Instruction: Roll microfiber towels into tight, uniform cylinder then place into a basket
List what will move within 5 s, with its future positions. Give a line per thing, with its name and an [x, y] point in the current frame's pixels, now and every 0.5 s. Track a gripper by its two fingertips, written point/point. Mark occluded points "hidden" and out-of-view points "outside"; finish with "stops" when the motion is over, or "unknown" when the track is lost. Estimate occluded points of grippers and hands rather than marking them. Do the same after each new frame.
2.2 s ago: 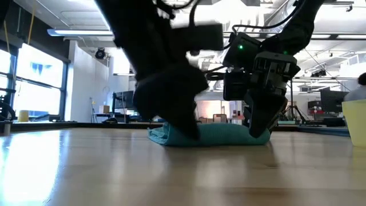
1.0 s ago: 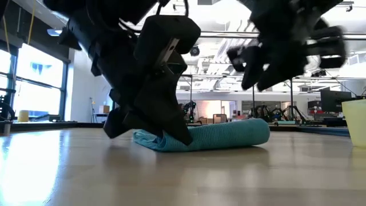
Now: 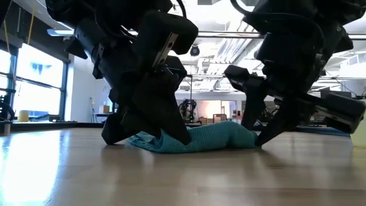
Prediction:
teal microfiber towel: [194, 138] [189, 137] [220, 134] [220, 133] [221, 136] [219, 132] [217, 134] [215, 138] [219, 135] [238, 133] [241, 136]
robot's left gripper: [177, 161]/[178, 160] [160, 140]/[164, 134] [163, 93]/[163, 83] [194, 101]/[195, 102] [181, 132]/[182, 136] [173, 141]/[174, 143] [173, 140]/[174, 143] [175, 139]/[177, 141] [191, 111]/[191, 112] [201, 88]/[204, 90] [210, 130]/[215, 137]
robot's right gripper: [258, 149]/[244, 141] [260, 156]/[256, 154] [280, 144]/[280, 144] [269, 132]/[269, 133] [266, 131]/[265, 132] [263, 83]/[244, 93] [260, 123]/[242, 117] [259, 147]/[246, 142] [264, 151]/[262, 150] [285, 143]/[285, 143] [280, 142]/[280, 142]

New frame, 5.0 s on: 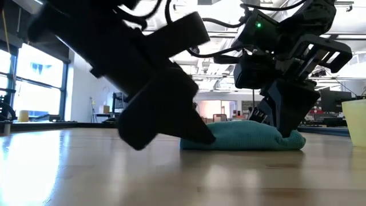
teal microfiber towel: [241, 136] [239, 135] [240, 135] [241, 135] [240, 137] [236, 138] [240, 133] [245, 131] [249, 133] [251, 134] [251, 136]
robot's left gripper: [210, 130]/[215, 137] [228, 109]/[233, 115] [205, 156]/[210, 158] [204, 158]/[214, 156] [205, 158]/[215, 155] [214, 139]/[224, 136] [220, 104]/[227, 103] [220, 112]/[224, 120] [217, 146]/[223, 153] [221, 163]/[235, 159] [222, 162]/[236, 157]
robot's right gripper: [280, 142]/[280, 142] [279, 142]/[279, 142] [283, 136]/[277, 139] [312, 106]/[282, 104] [291, 134]/[272, 126] [282, 147]/[269, 141] [288, 150]/[287, 150] [293, 148]/[293, 148] [292, 147]/[288, 148] [296, 100]/[278, 101] [299, 135]/[279, 126]

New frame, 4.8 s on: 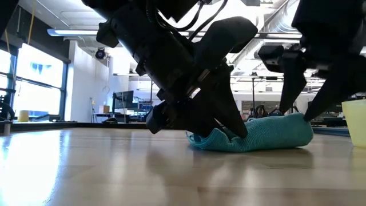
teal microfiber towel: [252, 134] [249, 139] [254, 138] [258, 137] [258, 136] [256, 135] [256, 135] [252, 136] [247, 138] [237, 137] [235, 132]
robot's left gripper: [222, 162]/[236, 157] [226, 151]/[239, 145] [239, 102]/[247, 98] [222, 119]/[227, 130] [221, 148]/[225, 148] [212, 162]/[213, 162] [207, 162]/[208, 162] [210, 161]/[212, 161] [214, 159]/[215, 158] [200, 148]/[203, 146] [186, 94]/[187, 86]
robot's right gripper: [304, 116]/[282, 109] [303, 154]/[288, 148] [305, 156]/[303, 155] [305, 140]/[304, 140] [304, 139]/[302, 140] [285, 133]/[276, 134] [298, 99]/[287, 97] [320, 109]/[294, 103] [295, 141]/[273, 132] [287, 152]/[274, 148] [283, 152]/[280, 152]

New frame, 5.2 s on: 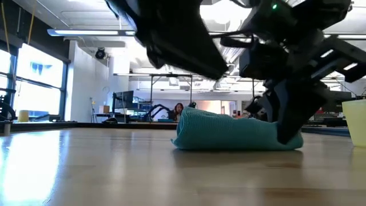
teal microfiber towel: [236, 132] [240, 137] [237, 136] [234, 134] [232, 133] [231, 132] [231, 132] [232, 132] [231, 134] [227, 138] [227, 136]
robot's left gripper: [220, 74]/[226, 68] [218, 125]/[222, 129] [203, 144]/[208, 148] [202, 147]/[207, 151] [201, 149]/[207, 152] [201, 149]/[206, 152] [201, 149]/[207, 152] [203, 148]/[209, 151] [203, 149]/[209, 152] [203, 148]/[209, 151] [186, 120]/[188, 120]
robot's right gripper: [286, 150]/[284, 150] [278, 140]/[276, 142] [275, 118]/[261, 124] [278, 76]/[260, 76] [253, 120]/[233, 112] [256, 150]/[235, 140] [282, 107]/[260, 102] [257, 95]/[236, 89] [255, 128]/[234, 119] [246, 155]/[229, 145] [244, 158]/[240, 155]

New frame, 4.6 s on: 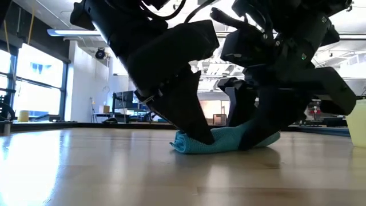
teal microfiber towel: [226, 138] [228, 136] [279, 108] [331, 74] [359, 84] hidden hidden hidden hidden hidden hidden
robot's left gripper: [203, 145]/[208, 148] [181, 115]/[182, 115] [171, 110]/[171, 110] [170, 110]/[171, 110] [171, 109]/[173, 109] [172, 109]/[173, 109] [175, 110]/[178, 110] [179, 96]/[182, 95] [146, 35]/[147, 33] [109, 17]/[111, 15] [84, 41]/[88, 39]
robot's right gripper: [247, 157]/[231, 149] [244, 157]/[242, 156] [273, 115]/[272, 115] [348, 57]/[347, 57] outside outside outside outside [311, 73]/[299, 77] [279, 69]/[275, 77] [278, 77]/[275, 85]

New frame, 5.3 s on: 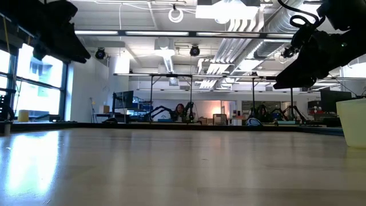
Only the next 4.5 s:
robot's left gripper: [85, 60]/[89, 56] [104, 71]/[107, 67] [101, 87]/[105, 82] [99, 86]/[103, 83] [102, 87]/[104, 83] [102, 87]/[104, 83] [102, 85]/[105, 81] [102, 73]/[105, 67] [101, 71]/[104, 66] [92, 64]/[96, 58]
robot's right gripper: [275, 78]/[273, 85] [273, 74]/[271, 81] [272, 76]/[269, 82] [274, 86]/[272, 90] [277, 86]/[274, 94] [275, 91]/[273, 93] [276, 89]/[273, 90] [277, 65]/[276, 70] [277, 60]/[281, 66] [277, 62]/[283, 67]

